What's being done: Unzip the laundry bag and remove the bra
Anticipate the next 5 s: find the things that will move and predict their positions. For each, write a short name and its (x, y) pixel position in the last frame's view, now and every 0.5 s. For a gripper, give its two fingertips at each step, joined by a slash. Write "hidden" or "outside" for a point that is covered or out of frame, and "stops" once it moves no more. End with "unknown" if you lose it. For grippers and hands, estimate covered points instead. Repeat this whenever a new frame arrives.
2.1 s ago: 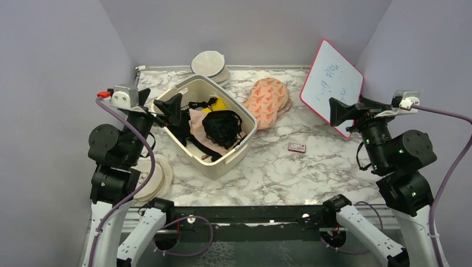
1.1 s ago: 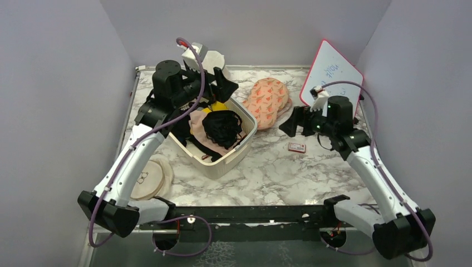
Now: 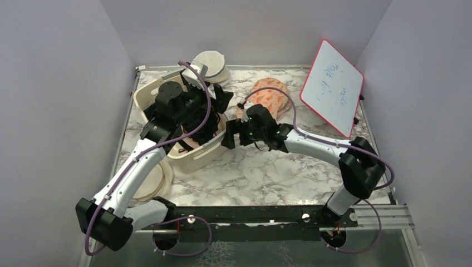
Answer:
peach patterned zippered laundry bag: (264, 103) (264, 104) (263, 110) (263, 121) (268, 129) (278, 134) (279, 134) (280, 134) (280, 134) (279, 134) (272, 130)
small red and white box: hidden (297, 148) (297, 148) (297, 148) (297, 148) hidden (312, 148) (312, 148) (312, 148) hidden hidden
robot's left gripper: (211, 82)/(233, 93) (210, 82)/(232, 93) (210, 82)/(232, 93) (210, 82)/(232, 92) (211, 82)/(233, 92) (214, 84)/(236, 94) (248, 106)/(267, 120) (261, 149)/(275, 151) (266, 157)/(276, 157) (271, 157)/(273, 157) (268, 143)/(269, 142)
robot's right gripper: (222, 143)/(239, 138) (236, 126)/(255, 123) (240, 119)/(255, 118) (250, 145)/(266, 142) (261, 144)/(278, 143) (277, 144)/(294, 147) (281, 131)/(298, 129) (302, 128)/(322, 127) (292, 136)/(310, 134) (283, 145)/(299, 146) (277, 153)/(290, 155)

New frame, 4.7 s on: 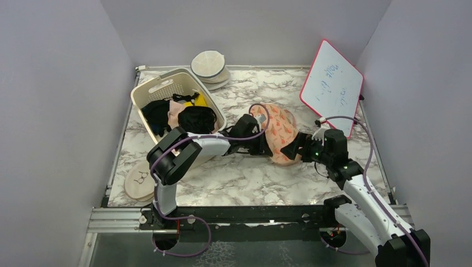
peach patterned zippered laundry bag: (278, 133) (267, 127) (264, 124) (262, 123) (262, 123) (262, 122) (261, 122) (264, 122) (264, 122) (263, 124) (258, 124)
robot's left gripper: (271, 154)/(272, 154) (266, 139)/(267, 139) (261, 133)/(263, 133) (261, 132)/(262, 132) (261, 132)/(262, 132) (261, 131)/(262, 130) (261, 130)/(262, 130) (262, 132)/(263, 131) (258, 133)/(264, 132) (251, 124)/(269, 129) (262, 127)/(273, 138)
robot's right gripper: (282, 149)/(296, 151) (274, 148)/(287, 148) (266, 144)/(279, 140) (256, 153)/(266, 151) (256, 143)/(265, 143) (262, 138)/(267, 138) (265, 137)/(266, 137) (283, 141)/(284, 141) (281, 140)/(282, 140) (278, 141)/(279, 141) (276, 142)/(277, 142)

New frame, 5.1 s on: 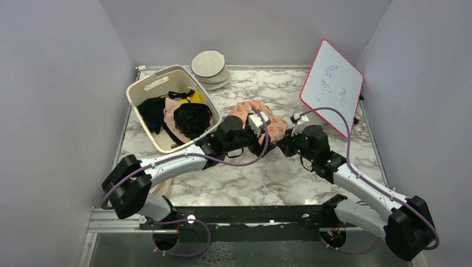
peach patterned zippered laundry bag: (257, 124) (257, 124) (257, 125) (256, 126) (256, 128) (256, 130) (257, 132) (255, 133) (268, 130) (268, 134) (264, 137)
robot's left gripper: (266, 132)/(275, 144) (268, 136)/(273, 145) (270, 136)/(271, 138) (268, 136)/(269, 138) (267, 138)/(268, 141) (267, 140)/(270, 148) (265, 142)/(266, 144) (266, 144)/(266, 146) (267, 144)/(268, 149) (265, 140)/(268, 148) (264, 139)/(266, 145)
robot's right gripper: (276, 142)/(277, 142) (275, 143)/(276, 143) (275, 144)/(276, 143) (279, 140)/(280, 139) (283, 134)/(284, 134) (274, 146)/(275, 146) (269, 150)/(270, 150) (278, 141)/(279, 141) (282, 137)/(283, 137) (270, 147)/(271, 147) (269, 149)/(270, 149)

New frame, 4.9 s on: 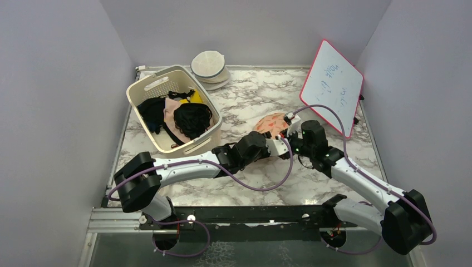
peach patterned zippered laundry bag: (264, 137) (263, 138) (266, 141) (266, 145) (260, 147) (257, 149) (257, 152) (257, 154) (255, 157) stops
pink bra: hidden hidden (264, 149) (262, 153) (258, 153) (254, 154) (254, 158) (254, 162) (252, 163) stops
robot's left gripper: (264, 138)/(266, 145) (265, 143)/(266, 146) (265, 142)/(265, 144) (264, 141)/(265, 143) (263, 137)/(267, 149) (265, 144)/(265, 145) (264, 143)/(265, 145) (264, 142)/(265, 145) (266, 139)/(270, 151) (265, 136)/(272, 158) (271, 141)/(277, 153)
robot's right gripper: (269, 149)/(270, 149) (269, 149)/(270, 149) (277, 143)/(278, 143) (281, 141)/(282, 140) (268, 150)/(269, 150) (268, 149)/(268, 149) (283, 140)/(284, 140) (284, 139)/(285, 138) (277, 146)/(278, 145) stops

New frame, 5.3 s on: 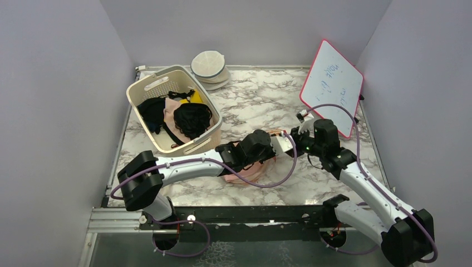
peach patterned zippered laundry bag: (253, 158) (252, 159) (251, 161) (251, 162) (249, 162) (249, 162) (250, 164) (252, 167) (256, 170) stops
pink bra: (249, 164) (250, 164) (251, 165) (251, 165) (250, 165) (251, 166) (253, 167) (257, 169) stops
robot's left gripper: (272, 145)/(273, 147) (274, 150)/(274, 151) (274, 152)/(275, 154) (271, 144)/(276, 160) (276, 150)/(277, 153) (274, 149)/(275, 151) (278, 152)/(278, 154) (277, 153)/(278, 154) (276, 148)/(277, 149) (276, 143)/(277, 146) (277, 144)/(278, 145)
robot's right gripper: (278, 146)/(279, 146) (284, 142)/(285, 142) (290, 138)/(291, 138) (284, 144)/(285, 144) (283, 145)/(284, 145) (283, 144)/(283, 144) (278, 143)/(278, 143) (274, 142)/(275, 142) (283, 140)/(297, 141) (281, 149)/(293, 149) (271, 168)/(279, 170)

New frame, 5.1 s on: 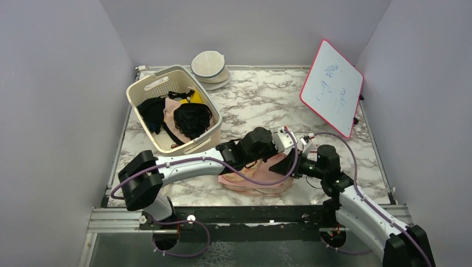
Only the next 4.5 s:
peach patterned zippered laundry bag: (257, 169) (256, 169) (255, 166) (256, 158) stops
robot's left gripper: (277, 144)/(278, 145) (279, 144)/(280, 146) (276, 137)/(282, 147) (261, 122)/(273, 137) (250, 115)/(266, 130) (250, 116)/(266, 130) (251, 119)/(266, 134) stops
robot's right gripper: (270, 168)/(277, 170) (258, 169)/(261, 172) (257, 155)/(259, 159) (260, 130)/(262, 136) (264, 119)/(276, 123) (265, 147)/(280, 146) (279, 149)/(295, 153) (283, 149)/(297, 153) (285, 162)/(293, 167) (296, 162)/(297, 162)

